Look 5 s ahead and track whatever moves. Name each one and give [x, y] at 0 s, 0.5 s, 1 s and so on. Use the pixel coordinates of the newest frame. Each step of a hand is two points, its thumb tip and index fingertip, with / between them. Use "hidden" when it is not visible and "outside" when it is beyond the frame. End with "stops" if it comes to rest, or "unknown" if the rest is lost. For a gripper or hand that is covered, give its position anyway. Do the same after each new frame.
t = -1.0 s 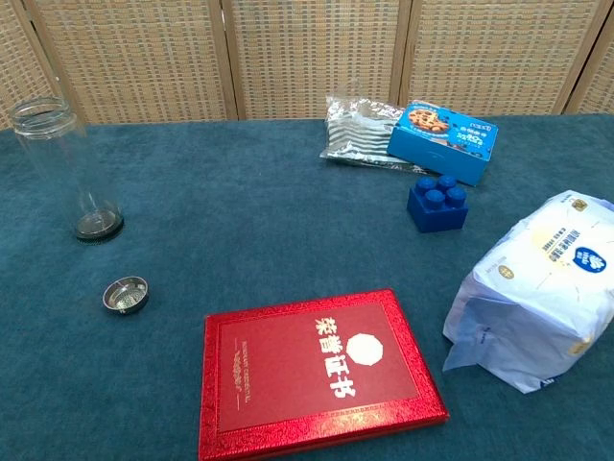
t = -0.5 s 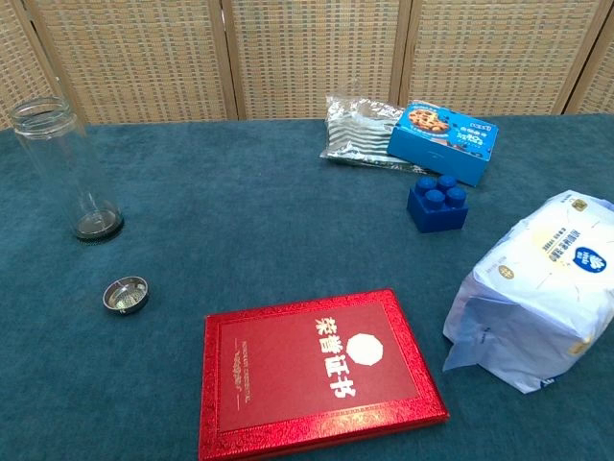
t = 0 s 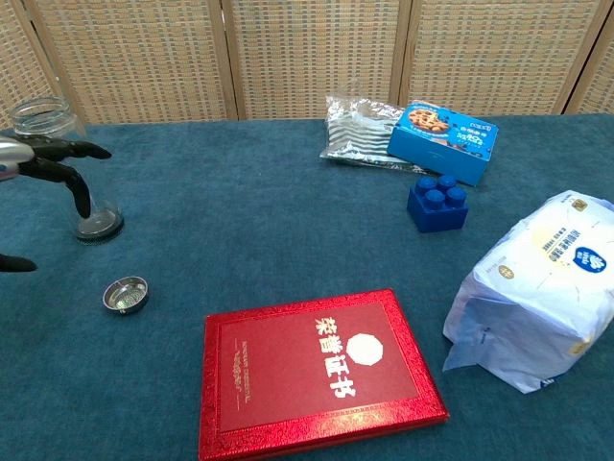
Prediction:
metal tea strainer: [126, 295] [126, 295] [126, 295] [126, 295] [126, 295] [127, 292] [153, 203] [97, 103] [36, 73] [26, 89] [27, 98]
left robot hand: [35, 267]/[85, 215] [87, 283]/[114, 257] [101, 296]/[122, 275] [107, 291]/[121, 278] [117, 291]/[120, 281] [119, 284]/[118, 279] [142, 194]/[140, 187] [85, 90]/[81, 82] [24, 60]/[18, 52] [15, 77]/[9, 69] [17, 86]/[12, 79]

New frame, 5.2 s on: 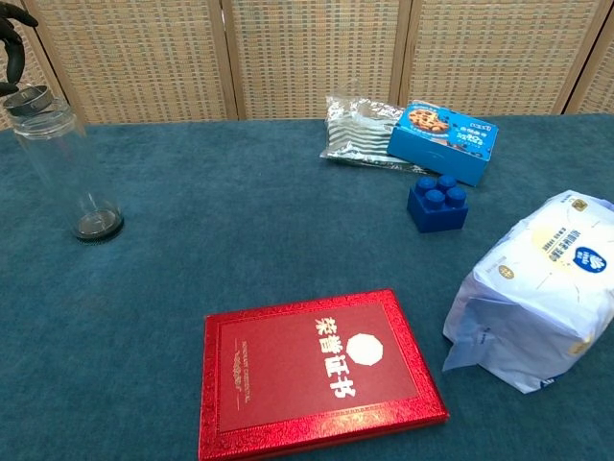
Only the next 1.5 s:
metal tea strainer: [28, 101] [15, 101] [28, 100] [42, 115]
left robot hand: [17, 88]/[12, 82] [7, 85]/[3, 79] [22, 85]/[18, 79] [21, 97]/[52, 36]

